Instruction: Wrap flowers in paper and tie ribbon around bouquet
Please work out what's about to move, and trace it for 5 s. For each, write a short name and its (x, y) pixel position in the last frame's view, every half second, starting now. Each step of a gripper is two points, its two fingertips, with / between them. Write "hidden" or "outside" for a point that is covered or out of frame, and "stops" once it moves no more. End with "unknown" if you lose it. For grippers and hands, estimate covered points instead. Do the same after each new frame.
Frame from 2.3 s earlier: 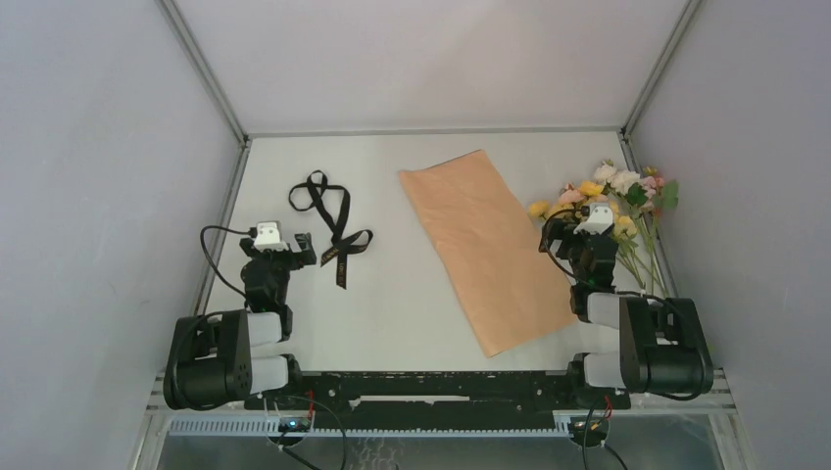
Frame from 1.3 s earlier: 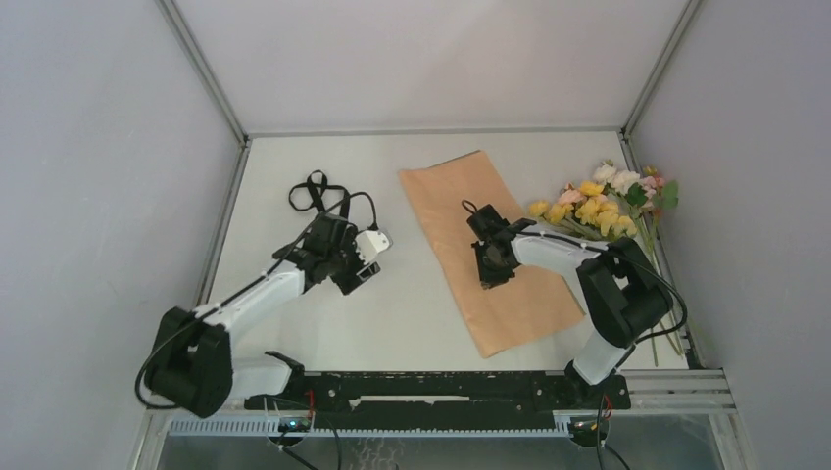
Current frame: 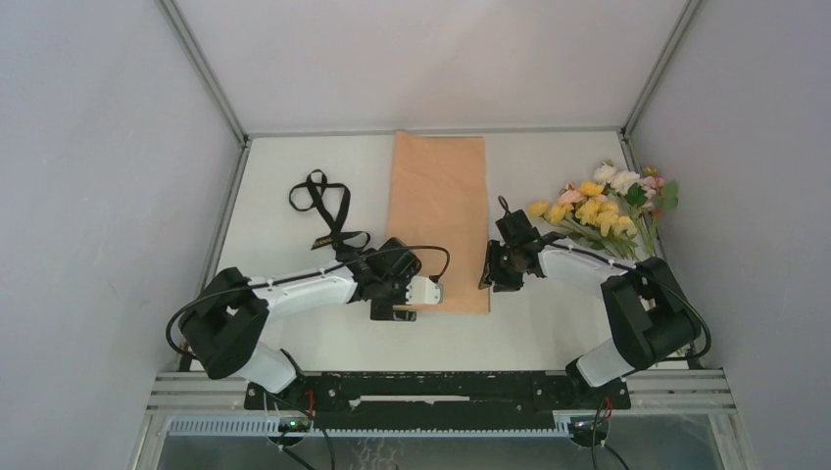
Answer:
orange and green wrapping paper: (438, 222) (440, 213) (441, 199) (442, 196) (444, 202) (443, 203) (437, 200) (408, 184) (408, 203) (459, 234) (466, 220)
robot's left gripper: (392, 274)/(390, 310) (393, 274)/(395, 291) (387, 262)/(387, 262) (392, 251)/(392, 251) (392, 253)/(392, 253) (393, 254)/(393, 254) (383, 253)/(383, 253) (339, 231)/(339, 231) (313, 236)/(333, 238) (313, 250)/(336, 255) (412, 226)/(424, 252)
robot's right gripper: (480, 286)/(493, 289) (485, 285)/(497, 288) (491, 286)/(504, 292) (472, 266)/(487, 278) (500, 258)/(515, 274) (479, 256)/(493, 274) (476, 264)/(476, 264) (426, 207)/(426, 207) (456, 246)/(456, 246) (507, 285)/(507, 285) (490, 271)/(490, 271)

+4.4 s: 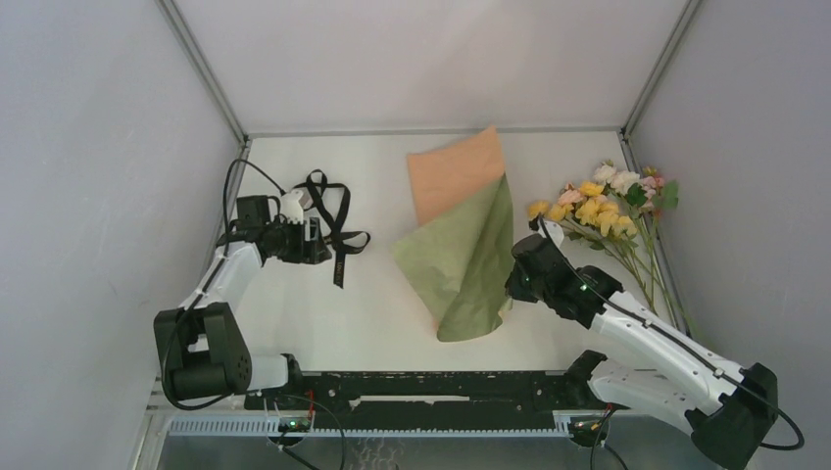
orange and green wrapping paper: (458, 236) (465, 222) (468, 209) (465, 210) (470, 208) (470, 216) (462, 215) (454, 216) (451, 222) stops
robot's left gripper: (310, 253)/(331, 255) (399, 221)/(413, 245) (446, 251)/(456, 287) (467, 234)/(479, 264) (476, 250)/(477, 254) (422, 204)/(422, 204) (348, 199)/(348, 199) (336, 211)/(336, 211) (327, 217)/(327, 217) (311, 211)/(335, 215) (308, 211)/(334, 217)
robot's right gripper: (508, 285)/(508, 285) (491, 272)/(491, 272) (485, 255)/(485, 255) (478, 253)/(478, 253) (480, 250)/(480, 250) (505, 249)/(505, 249) (501, 279)/(503, 279) (519, 274)/(540, 284) (577, 224)/(600, 235) (636, 240)/(654, 252) (645, 249)/(658, 259)

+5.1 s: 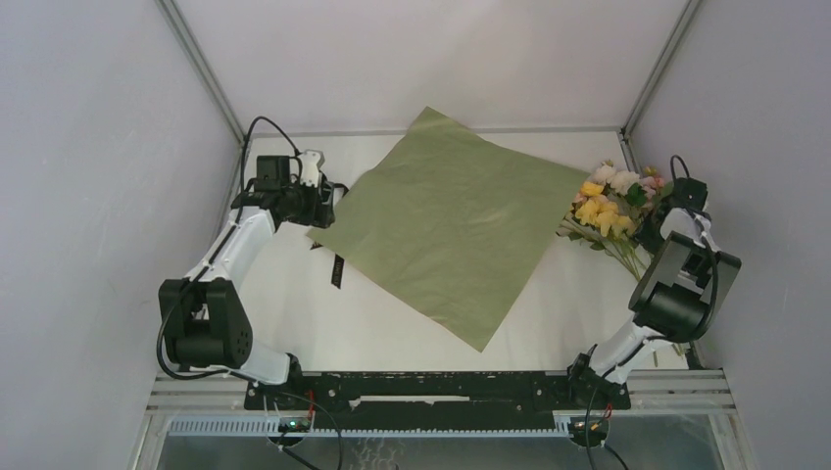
white flower stem: (635, 223) (633, 224) (636, 224) (645, 216) (639, 170) (555, 117) (471, 137) (435, 183) (438, 192) stops
yellow flower stem: (606, 243) (604, 240) (604, 240) (604, 239) (597, 235) (594, 237) (593, 238) (593, 238) (593, 236) (595, 232) (612, 213)
pink flower stem: (654, 231) (654, 231) (654, 232) (650, 234) (641, 236) stops
robot's right gripper: (636, 246)/(652, 256) (620, 219)/(639, 224) (636, 223)/(654, 227) (635, 227)/(635, 227) (663, 176)/(663, 176) (634, 112)/(634, 112) (446, 168)/(446, 168) (456, 165)/(480, 162) (580, 230)/(605, 240) (594, 248)/(604, 251) (617, 226)/(617, 226)

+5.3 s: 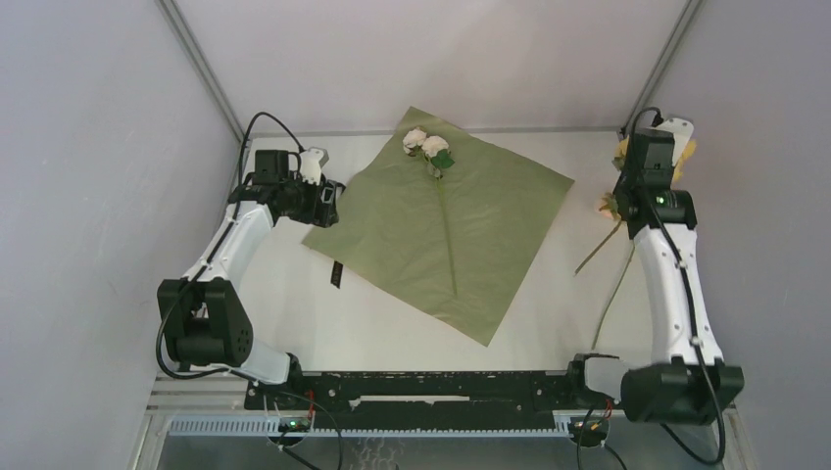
yellow flower stem: (638, 184) (546, 173) (516, 222) (514, 231) (522, 234) (532, 240) (505, 200) (438, 111) (393, 77) (374, 107) (368, 131)
peach flower stem: (618, 214) (536, 207) (507, 242) (506, 252) (512, 254) (519, 254) (525, 239) (529, 207) (507, 190) (456, 190) (418, 190)
robot's left gripper: (312, 212)/(337, 219) (317, 213)/(340, 220) (397, 215)/(417, 226) (447, 259)/(465, 272) (474, 302)/(490, 321) (484, 311)/(492, 321) (490, 313)/(490, 313) (466, 192)/(466, 192) (334, 178)/(334, 178) (338, 209)/(338, 209) (364, 218)/(364, 218)
robot's right gripper: (639, 186)/(639, 186) (555, 182)/(555, 182) (518, 245)/(523, 247) (517, 269)/(534, 275) (516, 295)/(525, 298) (521, 296)/(521, 296) (530, 288)/(530, 288) (550, 275)/(550, 275) (477, 193)/(477, 193) (437, 205)/(455, 204) (387, 178)/(408, 175)

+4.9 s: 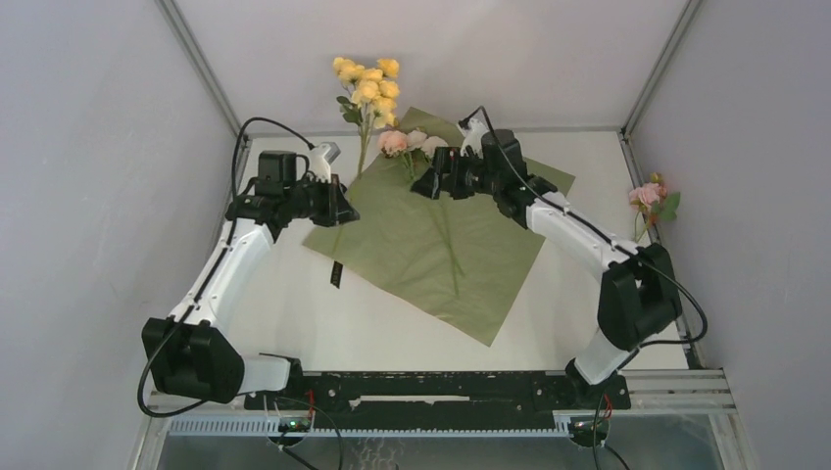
yellow flower stem: (360, 129) (392, 140) (422, 150) (434, 160) (430, 177) stops
pink flower stem: (639, 238) (639, 238) (639, 238) (639, 238) (639, 238) (639, 238) (629, 240) (520, 141) (446, 148) (389, 196) (384, 200)
robot's left gripper: (358, 216)/(358, 216) (378, 231)/(378, 231) (365, 236)/(388, 242) (337, 230)/(361, 232) (337, 229)/(361, 232) (332, 226)/(356, 230) (331, 225)/(355, 229) (329, 226)/(354, 226) (307, 257)/(334, 241) (315, 255)/(338, 238) (326, 248)/(340, 238)
robot's right gripper: (412, 189)/(435, 187) (372, 194)/(378, 195) (425, 197)/(425, 197) (445, 195)/(460, 192) (555, 208)/(578, 214) (619, 254)/(639, 268) (614, 256)/(614, 256) (540, 170)/(540, 170) (425, 190)/(453, 184) (557, 190)/(581, 207) (536, 188)/(553, 205)

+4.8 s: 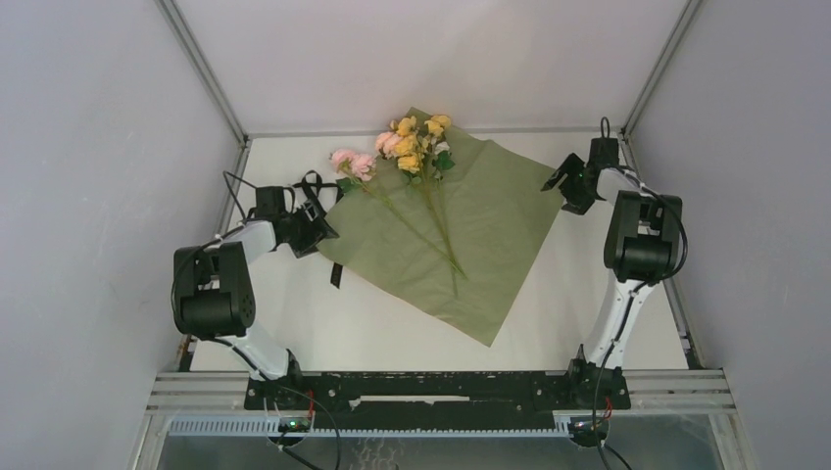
orange and green wrapping paper: (443, 222) (440, 222) (453, 241) (461, 249) stops
white flower stem: (438, 192) (435, 192) (452, 211) (458, 218) stops
yellow flower stem: (430, 179) (426, 178) (441, 190) (448, 196) stops
peach flower stem: (415, 190) (412, 190) (427, 203) (435, 209) stops
pink flower stem: (384, 200) (382, 199) (400, 208) (408, 212) (408, 212) (414, 214) (429, 179) (444, 175) (457, 197) stops
robot's left gripper: (321, 248)/(338, 236) (339, 242)/(339, 242) (342, 235)/(342, 235) (349, 228)/(349, 228) (351, 225)/(351, 225) (351, 226)/(351, 226) (351, 226)/(351, 226) (351, 226)/(351, 226) (351, 226)/(351, 226) (350, 227)/(350, 227) (326, 201)/(350, 216)
robot's right gripper: (543, 190)/(562, 207) (530, 196)/(532, 199) (551, 227)/(551, 227) (530, 219)/(550, 225) (401, 209)/(414, 205) (411, 214)/(411, 214) (419, 194)/(419, 194) (459, 189)/(459, 189) (454, 202)/(469, 204) (426, 275)/(435, 254) (453, 289)/(456, 287)

